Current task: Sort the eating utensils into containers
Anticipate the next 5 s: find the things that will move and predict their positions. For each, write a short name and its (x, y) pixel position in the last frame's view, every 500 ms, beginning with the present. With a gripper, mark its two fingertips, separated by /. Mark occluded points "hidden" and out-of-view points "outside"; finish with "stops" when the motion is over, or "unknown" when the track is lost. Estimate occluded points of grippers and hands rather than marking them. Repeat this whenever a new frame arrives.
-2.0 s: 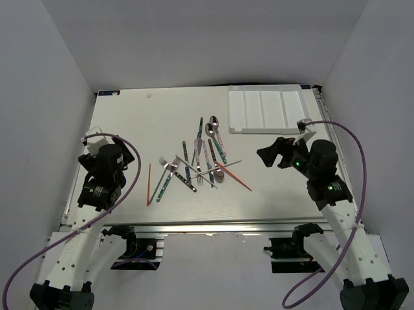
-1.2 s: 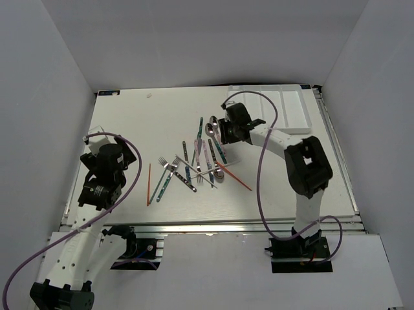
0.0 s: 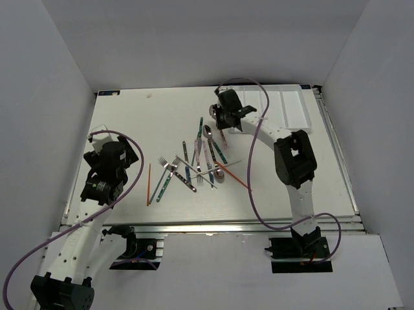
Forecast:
pink-handled spoon: (218, 125) (229, 118) (240, 111) (237, 110) hidden (237, 110) stops
green-handled spoon: (215, 143) (215, 143) (215, 143) (215, 143) (215, 143) (215, 143) (216, 144) (219, 144) (222, 125) (236, 106) (239, 108)
robot's right gripper: (218, 125)/(220, 125) (240, 93)/(241, 93) (235, 105)/(245, 105) (231, 91)/(249, 90) (219, 121)/(235, 118) (215, 140)/(221, 137) (214, 144)/(218, 143) (219, 142)/(219, 142) (224, 113)/(225, 113) (238, 98)/(239, 98) (239, 107)/(240, 107)

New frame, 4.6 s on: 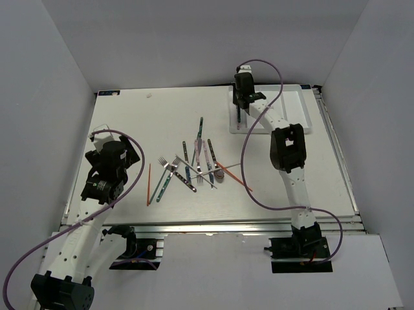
black-handled spoon: (215, 162) (215, 162) (215, 162) (215, 162) (215, 162) (213, 155) (209, 138) (211, 114) (219, 93) (228, 101) (236, 111)
orange chopstick: (234, 176) (234, 176) (234, 176) (234, 176) (234, 176) (239, 175) (250, 171) (252, 169) stops
white chopstick: (217, 170) (217, 170) (217, 170) (217, 170) (217, 170) (220, 165) (228, 153) (232, 153) (235, 154) stops
robot's right gripper: (238, 98)/(239, 98) (239, 107)/(240, 107) (235, 102)/(244, 102) (211, 126)/(228, 121) (212, 154)/(220, 151) (213, 155)/(214, 154) (210, 145)/(212, 145) (205, 127)/(207, 127) (207, 109)/(208, 109) (223, 86)/(225, 86) (237, 96)/(238, 96)

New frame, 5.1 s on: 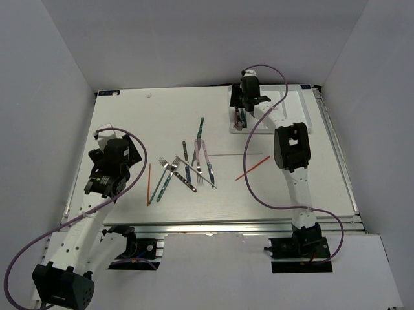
pink-handled knife: (208, 165) (208, 165) (208, 165) (208, 165) (209, 165) (214, 159) (234, 126) (254, 105) (253, 107) (251, 108) (250, 110)
robot's right gripper: (233, 101)/(244, 102) (224, 97)/(244, 96) (199, 148)/(210, 145) (202, 149)/(208, 147) (204, 149)/(205, 149) (205, 141)/(206, 141) (235, 101)/(237, 101) (255, 87)/(256, 87) (254, 84)/(255, 84) (248, 88)/(261, 87) (218, 90)/(236, 89)

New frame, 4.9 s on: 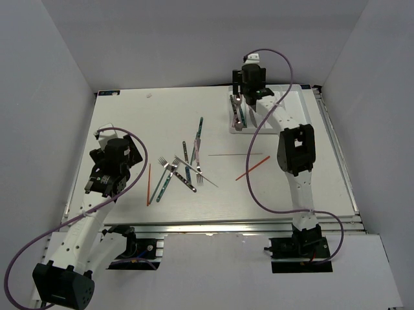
green-handled knife: (199, 136) (199, 136) (199, 136) (207, 136) (221, 115) (252, 101) (253, 107) (257, 101) (258, 101) (255, 107) (255, 108)
robot's right gripper: (238, 87)/(256, 86) (190, 117)/(202, 116) (201, 124)/(205, 124) (207, 126)/(208, 126) (216, 104)/(217, 104) (252, 80)/(254, 81) (249, 97)/(250, 97) (256, 79)/(257, 79) (255, 81)/(256, 81) (248, 86)/(262, 87) (208, 114)/(227, 112)

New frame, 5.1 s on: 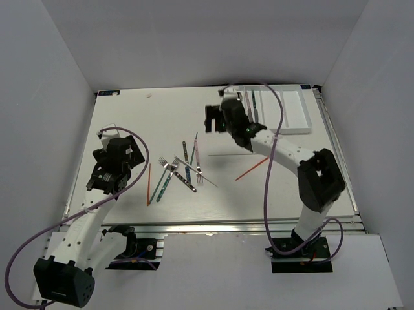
black-handled knife: (187, 163) (187, 163) (187, 164) (187, 165) (187, 156) (186, 142) (196, 123) (228, 113) (252, 106) (253, 109) (253, 109)
white chopstick: (196, 172) (196, 172) (196, 172) (196, 172) (196, 175) (195, 179) stops
robot's left gripper: (113, 162)/(135, 153) (120, 158)/(141, 148) (119, 158)/(140, 149) (120, 157)/(142, 149) (122, 157)/(143, 149) stops
robot's right gripper: (207, 122)/(225, 119) (187, 142)/(197, 140) (183, 148)/(189, 146) (185, 149)/(186, 149) (183, 144)/(184, 144) (180, 124)/(182, 124) (202, 90)/(203, 89) (259, 72)/(260, 72) (256, 85)/(257, 85) (249, 84)/(266, 84) (251, 128)/(269, 133)

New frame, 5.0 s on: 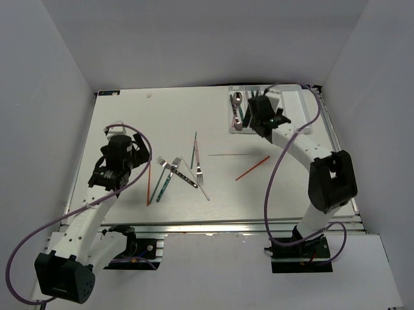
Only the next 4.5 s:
orange chopstick: (253, 168) (253, 168) (253, 167) (259, 169) (267, 147) (273, 97) (274, 104) (276, 114) stops
robot's right gripper: (251, 121)/(268, 126) (255, 160)/(268, 165) (258, 161)/(262, 164) (266, 168)/(266, 168) (271, 132)/(271, 132) (276, 84)/(276, 84) (273, 96)/(273, 96) (262, 99)/(278, 100) (224, 166)/(233, 155) (232, 163)/(240, 153)

